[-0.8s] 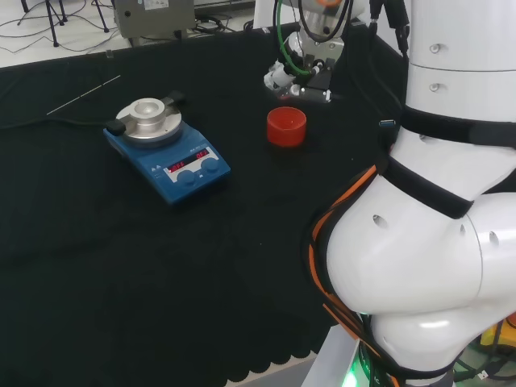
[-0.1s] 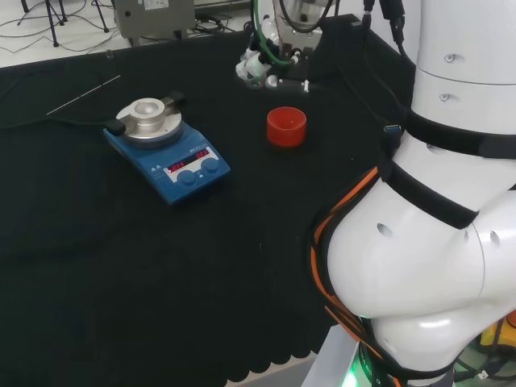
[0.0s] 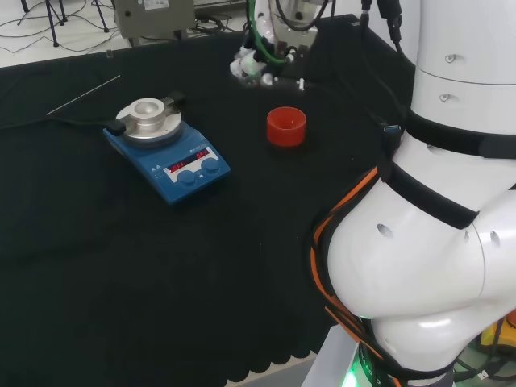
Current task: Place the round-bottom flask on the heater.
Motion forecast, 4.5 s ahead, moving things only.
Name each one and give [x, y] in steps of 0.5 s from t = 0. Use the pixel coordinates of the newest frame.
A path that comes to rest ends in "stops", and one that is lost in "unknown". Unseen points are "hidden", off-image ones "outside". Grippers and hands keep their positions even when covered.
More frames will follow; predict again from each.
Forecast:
clear round-bottom flask: [249, 75] [212, 72] [179, 77] [161, 85] [154, 89] [149, 93] [146, 96] [148, 100] stops
robot's hand: [240, 68] [203, 61] [166, 69] [150, 76] [143, 79] [133, 87] [136, 88] [137, 94] [140, 97] [131, 88]

